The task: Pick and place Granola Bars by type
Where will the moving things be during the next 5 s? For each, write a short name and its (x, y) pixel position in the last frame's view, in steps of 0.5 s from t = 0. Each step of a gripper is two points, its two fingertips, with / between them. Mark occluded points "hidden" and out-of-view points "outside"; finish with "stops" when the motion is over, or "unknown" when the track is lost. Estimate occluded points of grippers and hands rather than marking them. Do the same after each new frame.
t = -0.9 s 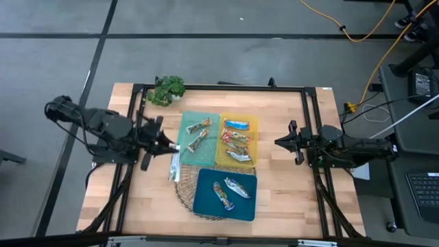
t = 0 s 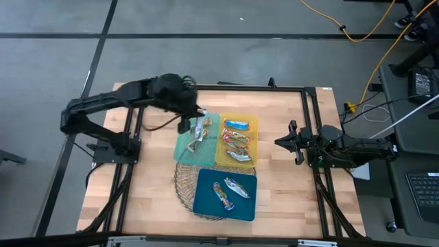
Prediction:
silver-wrapped granola bar: (200, 126) (209, 132) (206, 143) (207, 146) (204, 148) stops
robot's left gripper: (203, 112)/(203, 114) (215, 119)/(214, 121) (213, 133)/(212, 134) (212, 135)/(212, 137) (207, 137)/(208, 139) (207, 139)/(208, 143) (205, 126)/(205, 134) (172, 119)/(169, 131) (167, 120)/(166, 130) (168, 118)/(168, 129) (175, 132)/(175, 142)

